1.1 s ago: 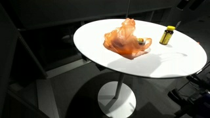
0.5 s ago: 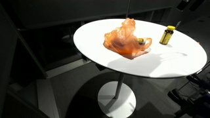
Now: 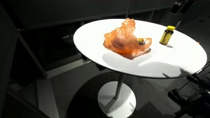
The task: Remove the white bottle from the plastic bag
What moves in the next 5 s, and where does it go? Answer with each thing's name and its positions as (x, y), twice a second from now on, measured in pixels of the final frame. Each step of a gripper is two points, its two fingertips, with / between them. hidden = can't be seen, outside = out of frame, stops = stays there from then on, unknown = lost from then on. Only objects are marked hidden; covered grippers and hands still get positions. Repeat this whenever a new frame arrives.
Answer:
white bottle: (138, 41) (138, 41) (138, 41) (138, 41) (138, 41) (138, 41) (137, 42) (137, 35) (142, 21) (156, 14) (169, 15)
black robot gripper: (173, 13)/(183, 12) (162, 19)/(165, 15) (154, 30)/(153, 25) (151, 35)/(149, 29) (147, 39)/(145, 33) (144, 44)/(142, 37) (143, 46)/(141, 40) (142, 40)/(142, 33) (147, 26)/(148, 20) (160, 17)/(161, 12) (172, 19)/(173, 14)

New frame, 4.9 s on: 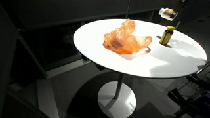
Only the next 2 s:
white bottle: (168, 14) (169, 23) (167, 34) stops
black robot gripper: (172, 18)/(173, 12) (173, 26)/(174, 21) (170, 37)/(171, 32) (171, 36)/(172, 32) (176, 25)/(175, 28)

